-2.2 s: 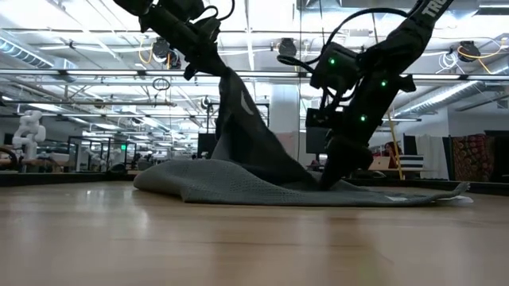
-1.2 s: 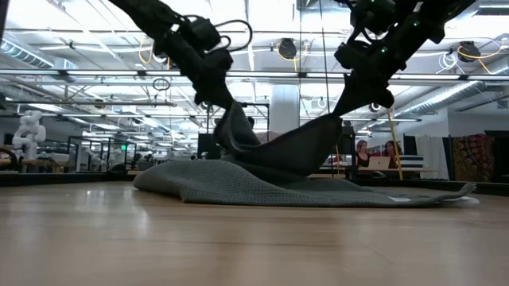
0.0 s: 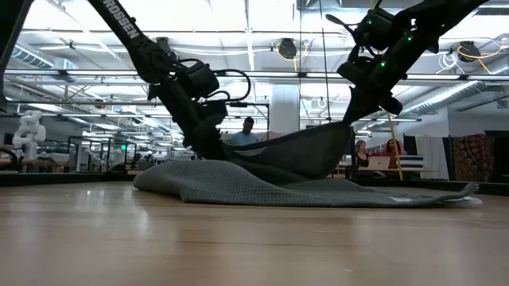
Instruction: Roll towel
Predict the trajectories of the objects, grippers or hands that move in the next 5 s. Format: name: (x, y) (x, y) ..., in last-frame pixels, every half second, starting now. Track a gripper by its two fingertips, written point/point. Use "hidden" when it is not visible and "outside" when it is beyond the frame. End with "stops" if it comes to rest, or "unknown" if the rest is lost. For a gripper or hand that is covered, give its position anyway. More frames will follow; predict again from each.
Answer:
dark grey towel: (273, 172) (274, 171) (275, 170) (275, 170) (275, 170) (276, 167) (277, 157) (271, 123) (240, 96) (193, 87) (181, 99)
robot's left gripper: (221, 164)/(225, 162) (235, 116)/(235, 116) (212, 144)/(213, 143) (216, 172)/(219, 176) (225, 173)/(228, 175) (223, 173)/(223, 173) (222, 99)/(222, 99) (207, 25)/(208, 25) outside outside outside
robot's right gripper: (344, 123)/(344, 123) (346, 110)/(346, 111) (349, 106)/(349, 106) (350, 107)/(350, 107) (350, 107)/(350, 107) (348, 106)/(348, 106) (342, 71)/(342, 71) (338, 21)/(338, 21) outside outside outside

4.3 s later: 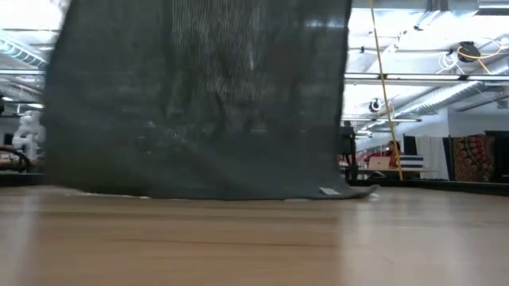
dark grey towel: (200, 87) (183, 87) (177, 115) (201, 124) (204, 125) (203, 124) (203, 124) stops
robot's right gripper: outside outside outside (249, 4)/(252, 29) (247, 67)/(254, 82) (237, 38)/(242, 56) (228, 41)/(236, 58) (218, 30)/(225, 46) (216, 35)/(223, 50) (209, 50)/(213, 62) (225, 76)/(227, 86)

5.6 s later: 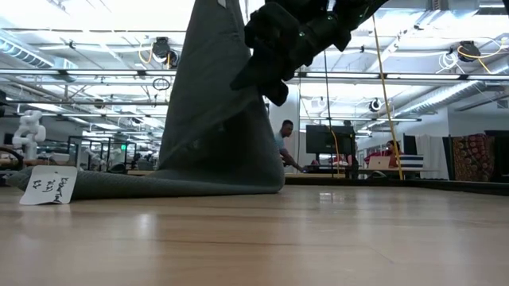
dark grey towel: (208, 126) (210, 124) (224, 113) (264, 87) (304, 89) (305, 99) (306, 109) (286, 137) (266, 136) (227, 93) (245, 100)
robot's left gripper: outside outside outside outside outside outside outside (225, 11)/(225, 11) (230, 40)/(230, 40) outside outside
robot's right gripper: (233, 89)/(234, 97) (240, 102)/(240, 103) (289, 40)/(289, 40) outside outside outside outside (309, 4)/(309, 4) (287, 46)/(287, 46) outside outside

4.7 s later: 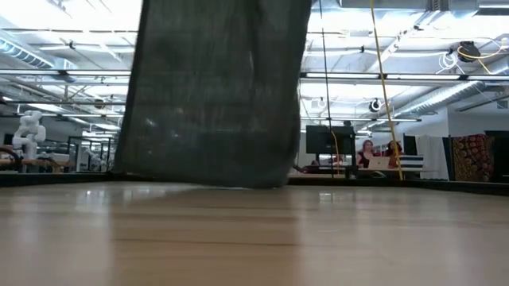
dark grey towel: (213, 83) (266, 111) (288, 140) (279, 130) (269, 124) (277, 144) (279, 158) (272, 166) (266, 168) (264, 147) (260, 134)
robot's left gripper: outside outside (228, 2)/(228, 2) outside outside (250, 39)/(250, 39) (242, 99)/(243, 98) (245, 102)/(245, 102) (243, 102)/(243, 102) (245, 28)/(245, 27) outside
robot's right gripper: outside outside outside (312, 25)/(312, 25) (313, 36)/(313, 36) (320, 45)/(320, 45) (307, 83)/(307, 83) (315, 88)/(317, 88) (314, 84)/(317, 87) (307, 64)/(310, 72) (288, 82)/(291, 93)

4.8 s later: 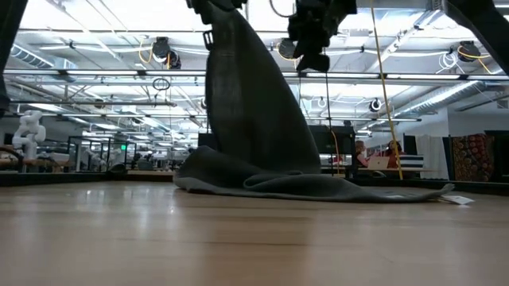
dark grey towel: (262, 135) (256, 133) (251, 132) (251, 137) (254, 142) (273, 148) (291, 155) (300, 158) (294, 156) (288, 154) (285, 153)
robot's left gripper: (229, 8)/(229, 8) outside outside (230, 10)/(230, 10) (230, 17)/(230, 17) (230, 20)/(230, 20) outside outside outside outside outside
robot's right gripper: (294, 60)/(297, 71) (284, 121)/(292, 130) (343, 152)/(353, 161) (415, 173)/(430, 181) (446, 186)/(463, 189) (463, 189)/(464, 189) outside (501, 139)/(505, 142) (374, 73)/(391, 93) (293, 112)/(301, 122) (297, 170)/(304, 174)

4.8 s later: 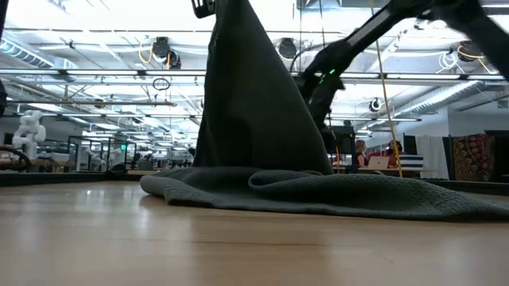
dark grey towel: (285, 153) (285, 153) (285, 154) (315, 155) (348, 158) (359, 172) (367, 172) stops
robot's left gripper: outside outside (230, 1)/(230, 1) (206, 47)/(206, 47) (224, 47)/(224, 47) (223, 91)/(223, 91) (240, 82)/(240, 82) stops
robot's right gripper: (292, 155)/(299, 161) (292, 174)/(298, 178) (297, 175)/(297, 175) (314, 96)/(314, 96) (370, 62)/(370, 62) (460, 144)/(459, 147) (330, 70)/(333, 80) (305, 155)/(308, 151) (305, 177)/(306, 172) (305, 174)/(306, 174) (292, 168)/(297, 165)

